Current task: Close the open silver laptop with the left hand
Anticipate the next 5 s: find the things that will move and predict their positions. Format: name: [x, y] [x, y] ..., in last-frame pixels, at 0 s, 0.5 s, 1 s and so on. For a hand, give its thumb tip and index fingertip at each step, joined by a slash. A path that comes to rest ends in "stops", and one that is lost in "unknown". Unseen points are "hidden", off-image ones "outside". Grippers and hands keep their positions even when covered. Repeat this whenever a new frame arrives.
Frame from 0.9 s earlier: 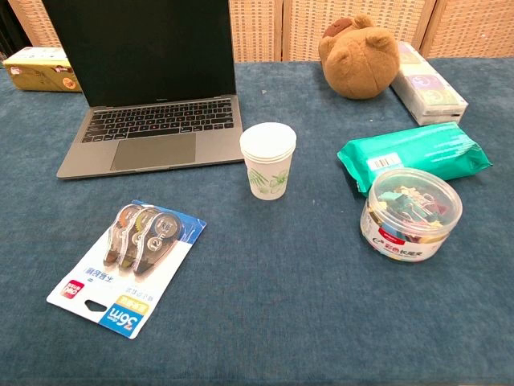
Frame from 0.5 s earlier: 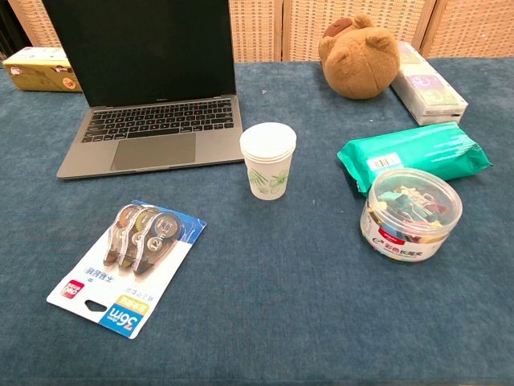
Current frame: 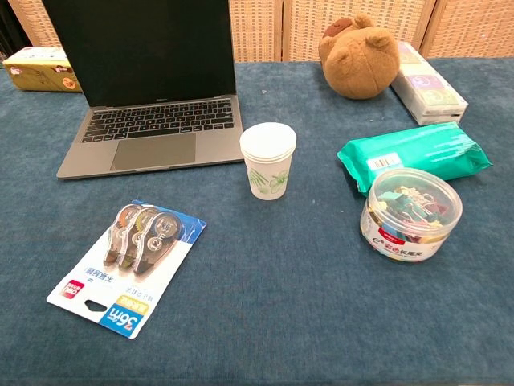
silver laptop: [149, 79] [149, 79] [149, 79] [149, 79] [149, 79] [149, 79] [149, 79] [149, 80] [148, 84] [147, 89] [148, 100]
black and white robot hand: outside outside [29, 42]/[60, 0] [35, 26]/[69, 0] [58, 19]/[93, 0] [91, 18]/[125, 0] [107, 39]/[141, 0] [118, 43]/[151, 0] [121, 52]/[154, 2] [113, 73]/[146, 11] [110, 98]/[145, 35]

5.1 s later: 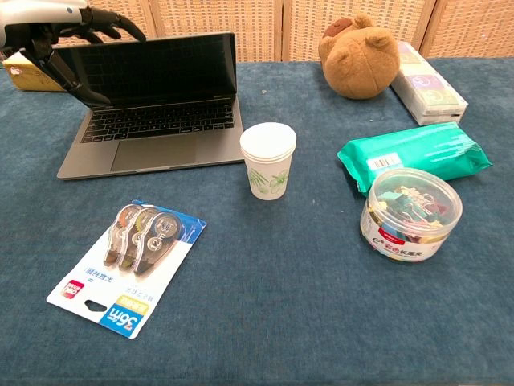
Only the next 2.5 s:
silver laptop: [148, 103] [151, 132] [153, 135] stops
black and white robot hand: [109, 103]/[145, 40] [119, 143]/[154, 92] [118, 174]/[153, 117] [113, 196]/[147, 139] [75, 123]/[111, 56] outside

